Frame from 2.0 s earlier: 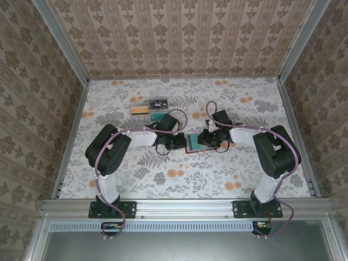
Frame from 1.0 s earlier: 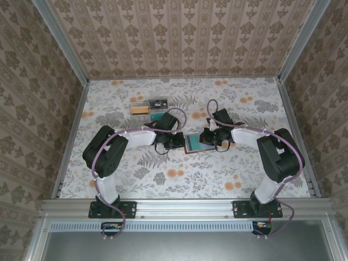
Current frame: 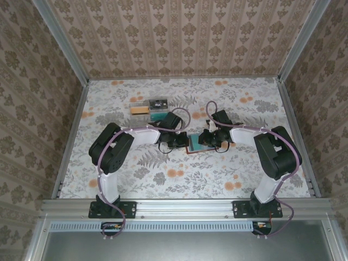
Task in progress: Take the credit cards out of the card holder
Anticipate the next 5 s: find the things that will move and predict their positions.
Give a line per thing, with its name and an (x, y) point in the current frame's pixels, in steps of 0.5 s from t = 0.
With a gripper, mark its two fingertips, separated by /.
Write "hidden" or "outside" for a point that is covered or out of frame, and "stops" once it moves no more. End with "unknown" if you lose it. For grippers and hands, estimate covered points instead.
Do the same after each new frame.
teal credit card with black stripe: (195, 142) (196, 142) (196, 142) (196, 142) (196, 142) (196, 142) (196, 142) (196, 142) (200, 141) (207, 137) (214, 130)
robot's left gripper: (187, 146)/(188, 145) (187, 145)/(188, 145) (187, 145)/(188, 145) (187, 145)/(188, 145) (187, 145)/(188, 145) (187, 146)/(188, 145) (187, 146)/(188, 145) (187, 146)/(188, 145) (187, 146)/(188, 145) (187, 145)/(187, 145) (180, 137)/(194, 133)
robot's right gripper: (198, 143)/(200, 143) (198, 143)/(201, 143) (198, 142)/(201, 143) (198, 143)/(201, 143) (200, 142)/(202, 143) (199, 144)/(200, 144) (202, 143)/(202, 143) (200, 142)/(203, 143) (202, 142)/(202, 142) (213, 139)/(213, 139) (217, 130)/(217, 131)

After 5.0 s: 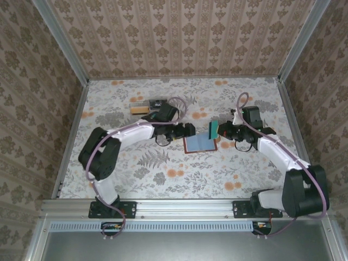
teal credit card with black stripe: (214, 130) (207, 117) (198, 112) (193, 111) (191, 114) (173, 118) hidden hidden hidden hidden hidden
robot's left gripper: (180, 137)/(193, 134) (177, 116)/(187, 110) (187, 115)/(190, 112) (188, 116)/(190, 114) (188, 117)/(189, 117) (170, 122)/(170, 122) (156, 124)/(156, 124) (157, 122)/(157, 122) (156, 116)/(156, 116) (156, 117)/(157, 117) (155, 110)/(156, 114)
robot's right gripper: (217, 131)/(217, 131) (213, 118)/(213, 118) (202, 113)/(202, 113) (199, 113)/(199, 113) (194, 113)/(201, 116) (200, 116)/(212, 118) (206, 115)/(219, 117) stops

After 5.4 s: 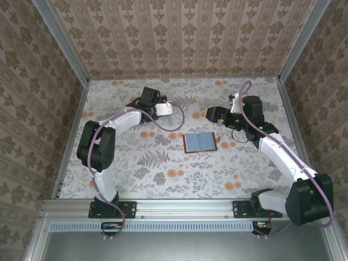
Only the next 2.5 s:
robot's left gripper: (155, 108)/(156, 112) (151, 101)/(154, 108) (126, 112)/(145, 121) (108, 134)/(129, 133) (96, 132)/(116, 128) (103, 127)/(121, 125)
robot's right gripper: (206, 113)/(218, 117) (206, 113)/(218, 117) (209, 117)/(223, 122) (230, 120)/(249, 124) (234, 118)/(254, 119) (235, 121)/(254, 122)

